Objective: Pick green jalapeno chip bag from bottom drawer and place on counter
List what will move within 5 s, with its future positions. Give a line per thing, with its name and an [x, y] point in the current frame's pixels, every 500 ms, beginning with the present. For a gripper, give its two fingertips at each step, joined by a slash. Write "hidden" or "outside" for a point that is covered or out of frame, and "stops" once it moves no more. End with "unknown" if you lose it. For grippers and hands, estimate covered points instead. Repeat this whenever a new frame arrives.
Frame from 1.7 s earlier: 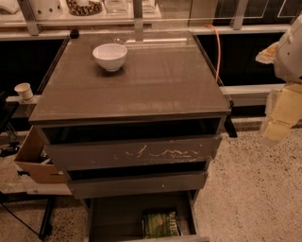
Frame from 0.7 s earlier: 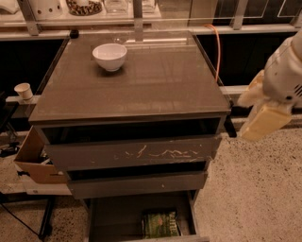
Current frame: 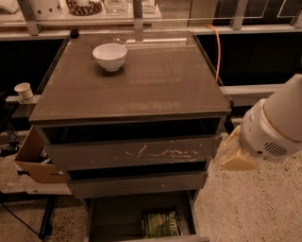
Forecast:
robot gripper with yellow fingers: [220, 165]/[217, 156] [208, 187]/[205, 179] [196, 209]/[193, 202] [186, 226]/[183, 218] [179, 230]/[177, 223] [174, 230]/[172, 221] [173, 227]/[171, 217] [173, 224]/[171, 215] [174, 214]/[173, 206] [175, 208]/[174, 201] [175, 211]/[174, 204]

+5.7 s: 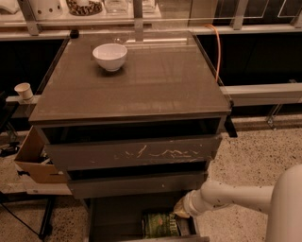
green jalapeno chip bag: [161, 227] [161, 227] [161, 227] [161, 227] [161, 227] [161, 227] [161, 225] [160, 223] [159, 218] stops
grey wooden drawer: [143, 221] [143, 221] [143, 221] [143, 221] [143, 221] [143, 221] [142, 220] [142, 218] [142, 215] stops
robot gripper with yellow fingers: [176, 215]/[175, 209] [175, 222]/[173, 216] [172, 227]/[171, 220] [170, 232]/[171, 215] [168, 236]/[171, 210] [166, 239]/[169, 209] [166, 238]/[167, 212] [165, 235]/[167, 212] [166, 227]/[168, 209] [164, 223]/[168, 204] [163, 221]/[167, 202]

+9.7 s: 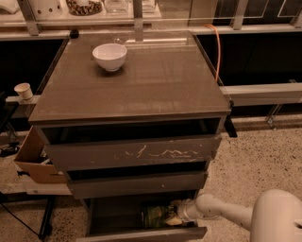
green jalapeno chip bag: [159, 218] [159, 218] [159, 218] [158, 217] [159, 216] [159, 216] [159, 216] [162, 216] [164, 216] [166, 216] [172, 215]
robot gripper with yellow fingers: [167, 223]/[172, 203] [166, 223]/[171, 204] [163, 222]/[168, 205] [162, 221]/[166, 205] [163, 218]/[166, 208] [163, 216]/[166, 210] [164, 216]/[166, 210] [166, 216]/[167, 210] [168, 215]/[169, 209] [171, 213]/[172, 207] [177, 212]/[178, 206]

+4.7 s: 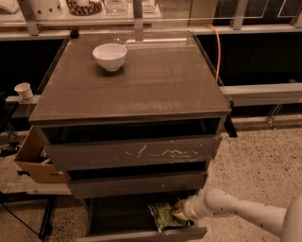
green jalapeno chip bag: [168, 216] [174, 215] [178, 213] [181, 210] [186, 203] [189, 198] [192, 183] [196, 168] [197, 161] [190, 129] [184, 97]
robot gripper with yellow fingers: [172, 213]/[174, 207] [179, 211]/[180, 206] [183, 209]/[184, 203] [186, 206]/[187, 200] [191, 199]/[192, 192] [194, 193]/[195, 186] [197, 178]/[198, 170] [201, 162]/[202, 153] [201, 156]/[202, 146] [195, 123]/[196, 113] [189, 91]/[190, 81]

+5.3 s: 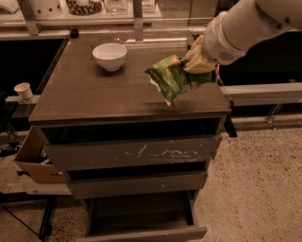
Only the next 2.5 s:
green jalapeno chip bag: [179, 76] [166, 73] [159, 79] [154, 88] stops
robot gripper with yellow fingers: [184, 69]/[185, 59] [170, 67]/[171, 57] [162, 73]/[164, 65] [158, 84]/[160, 75] stops

